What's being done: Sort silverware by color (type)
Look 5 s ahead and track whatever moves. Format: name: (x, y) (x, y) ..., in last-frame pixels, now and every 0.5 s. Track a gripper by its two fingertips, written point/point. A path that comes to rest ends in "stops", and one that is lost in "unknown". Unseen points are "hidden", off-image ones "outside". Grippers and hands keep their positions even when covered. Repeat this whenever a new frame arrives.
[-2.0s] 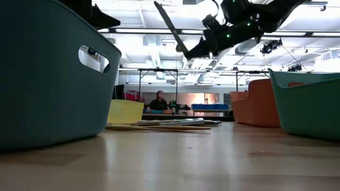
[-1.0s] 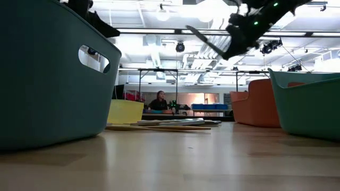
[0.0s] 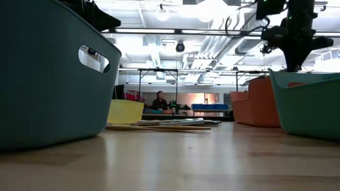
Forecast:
robot's right gripper: (293, 72)/(294, 72) (293, 91)/(294, 90) (287, 98)/(288, 97) (286, 98)/(289, 97) (284, 96)/(291, 94) (235, 55)/(241, 59) (192, 57)/(192, 61) (181, 111)/(178, 109) (177, 111)/(175, 109) (177, 118)/(176, 116) (180, 126)/(179, 124)

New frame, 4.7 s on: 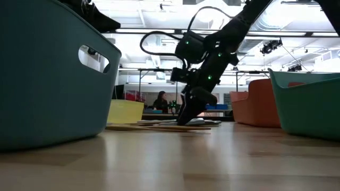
blue-gray table knife: (172, 123) (173, 123) (174, 124) (176, 123) (181, 107) (192, 74) (209, 49) (237, 29) (306, 30) (328, 45) (331, 63)
robot's right gripper: (179, 125)/(178, 122) (182, 127)/(181, 125) (184, 128)/(183, 128) (184, 128)/(183, 128) (187, 103)/(186, 103) (194, 79)/(193, 79) (201, 76)/(201, 77) (270, 22)/(269, 23) outside outside outside

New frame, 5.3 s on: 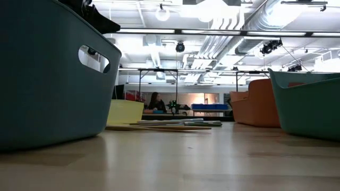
robot's left gripper: (121, 21)/(121, 21) (121, 19)/(121, 19) (121, 18)/(121, 18) (121, 18)/(121, 18) (121, 18)/(121, 18) (121, 19)/(121, 19) (121, 20)/(121, 20) (123, 27)/(123, 27) (127, 25)/(127, 25) (127, 25)/(127, 25) (136, 38)/(136, 38)
robot's right gripper: outside outside outside outside outside (209, 62)/(210, 63) (176, 69)/(177, 71) (170, 27)/(171, 29) (170, 27)/(170, 29) (170, 29)/(170, 31) (170, 30)/(170, 31)

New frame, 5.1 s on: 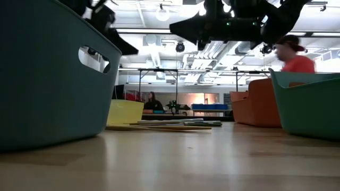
robot's left gripper: (139, 45)/(140, 45) (161, 84)/(162, 83) (164, 109)/(166, 109) (162, 114)/(162, 114) (159, 107)/(160, 107) (156, 114)/(156, 115) (152, 116)/(152, 117) (152, 116)/(152, 116) (152, 114)/(153, 114) (147, 98)/(147, 98) (143, 99)/(143, 99)
robot's right gripper: (170, 27)/(170, 29) (170, 22)/(171, 24) (170, 22)/(171, 24) (170, 22)/(171, 24) (170, 24)/(171, 26) (170, 25)/(171, 27) (170, 25)/(171, 27) (170, 25)/(171, 27) (170, 26)/(171, 28) (173, 17)/(174, 19) (178, 21)/(178, 23)

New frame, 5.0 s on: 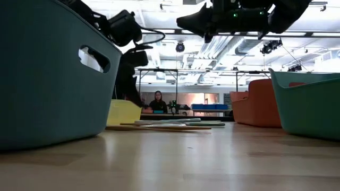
yellow table knife: (158, 124) (158, 124) (158, 124) (158, 124) (158, 124) (158, 124) (159, 124) (159, 124) (159, 124) (158, 116) (155, 82)
robot's left gripper: (143, 99)/(143, 99) (146, 104)/(146, 105) (140, 108)/(139, 109) (140, 116)/(139, 118) (131, 122)/(129, 123) (137, 119)/(136, 120) (138, 112)/(137, 113) (130, 116)/(129, 118) (125, 120)/(125, 120) (126, 108)/(126, 108) (133, 78)/(133, 78)
robot's right gripper: (178, 21)/(178, 23) (187, 23)/(187, 24) (192, 41)/(192, 42) (192, 40)/(192, 41) (192, 40)/(192, 41) (192, 40)/(192, 41) (192, 41)/(193, 42) (192, 41)/(193, 42) (192, 41)/(193, 42) (192, 41)/(192, 42) (190, 33)/(191, 34)

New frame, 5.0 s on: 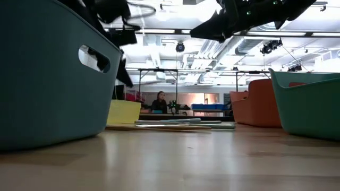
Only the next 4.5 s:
yellow table knife: (155, 82) (148, 58) (141, 34) (137, 20) (137, 19) (137, 19) (139, 21) (99, 13) (84, 50) hidden
robot's left gripper: (133, 78)/(133, 78) (124, 47)/(124, 47) (123, 26)/(123, 26) (123, 29)/(123, 29) (124, 29)/(124, 29) (124, 28)/(124, 28) (119, 35)/(119, 35) (90, 64)/(90, 64) (73, 68)/(73, 68) (71, 81)/(71, 81)
robot's right gripper: (190, 33)/(191, 34) (190, 30)/(190, 32) (189, 30)/(189, 31) (191, 37)/(191, 38) (191, 41)/(192, 43) (194, 50)/(195, 51) (196, 54)/(197, 55) (198, 57)/(199, 58) (201, 62)/(201, 63) (201, 62)/(202, 63)

